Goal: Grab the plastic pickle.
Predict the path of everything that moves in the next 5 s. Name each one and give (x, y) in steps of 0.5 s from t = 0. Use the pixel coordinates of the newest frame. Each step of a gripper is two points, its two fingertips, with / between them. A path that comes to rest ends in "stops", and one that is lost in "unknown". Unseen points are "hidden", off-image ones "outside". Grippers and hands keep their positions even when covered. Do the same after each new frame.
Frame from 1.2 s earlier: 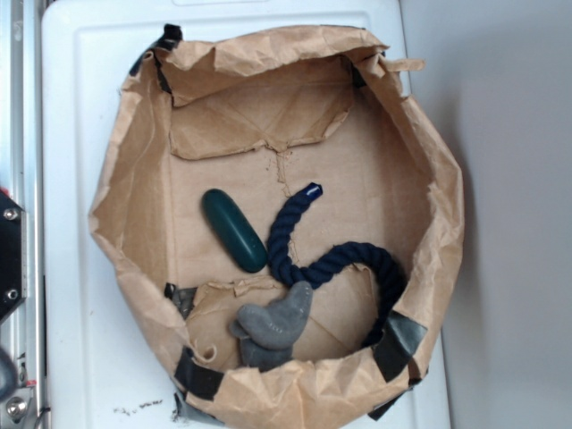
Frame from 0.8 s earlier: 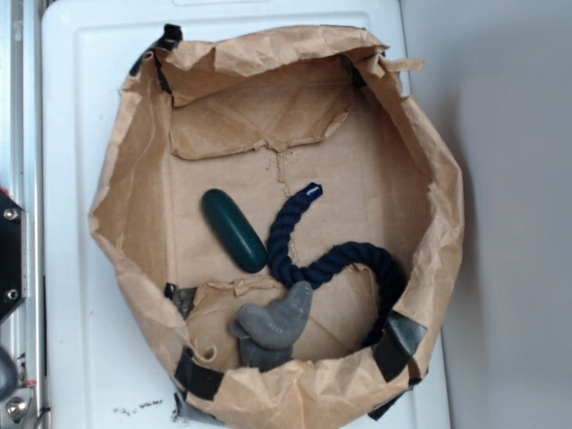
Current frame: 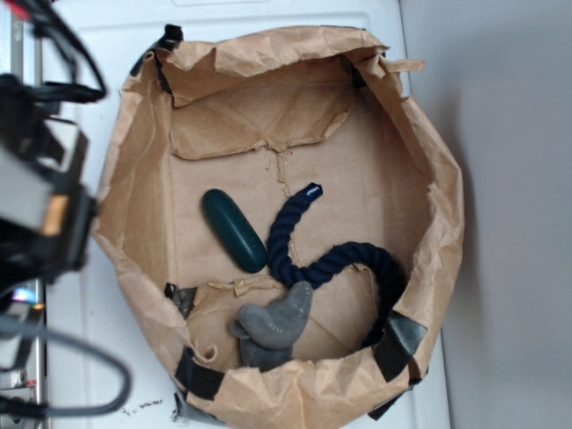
navy blue rope: (335, 261) (335, 261) (335, 261) (335, 261) (335, 261) (335, 261) (337, 259) (345, 256) (357, 254) stops
gray plush animal: (272, 329) (272, 329) (272, 329) (272, 329) (272, 329) (272, 329) (277, 331) (293, 336) (307, 336) stops
black robot gripper: (36, 161)/(31, 237) (171, 156)/(168, 232) (268, 152)/(268, 228) (258, 152)/(258, 228) (210, 152)/(210, 228) (253, 157)/(252, 230) (270, 163)/(266, 232) (280, 167)/(274, 232) (330, 168)/(319, 233) (317, 170)/(316, 216) (260, 154)/(267, 203)

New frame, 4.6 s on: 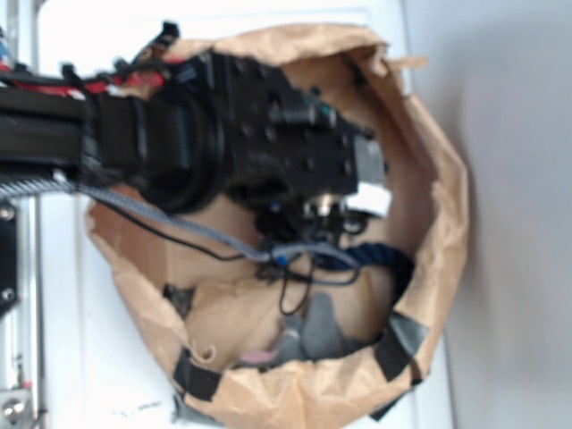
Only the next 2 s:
black robot gripper: (313, 170)/(315, 210) (247, 150)/(255, 202) (210, 139)/(216, 202) (231, 149)/(225, 215) (250, 164)/(240, 220)

